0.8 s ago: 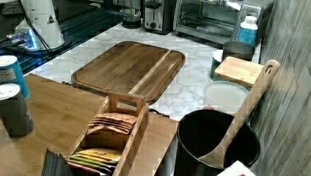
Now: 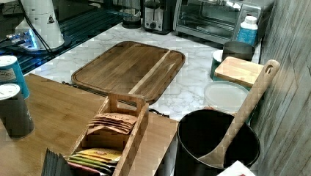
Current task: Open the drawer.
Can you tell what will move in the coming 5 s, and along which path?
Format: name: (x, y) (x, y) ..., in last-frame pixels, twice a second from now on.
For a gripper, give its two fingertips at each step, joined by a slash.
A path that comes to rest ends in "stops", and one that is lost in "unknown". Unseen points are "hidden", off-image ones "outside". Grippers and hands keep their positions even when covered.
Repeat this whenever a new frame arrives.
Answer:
wooden drawer with black handle: (80, 131) (80, 131) (80, 131) (80, 131) (80, 131) (80, 131) (80, 131) (80, 131) (81, 130) (90, 122) (104, 109)
black robot gripper: outside outside outside (90, 66)/(122, 57) (105, 69)/(131, 61) (110, 81)/(133, 74) (115, 92)/(135, 88) (109, 99)/(129, 94) (107, 102)/(129, 97) (115, 94)/(137, 88) (125, 82)/(146, 77)

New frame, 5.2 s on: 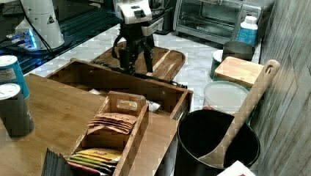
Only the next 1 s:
wooden drawer with black handle: (109, 104) (115, 97) (121, 91)
black robot gripper: (129, 78)/(150, 72) (134, 73)/(154, 67) (139, 68)/(157, 63)

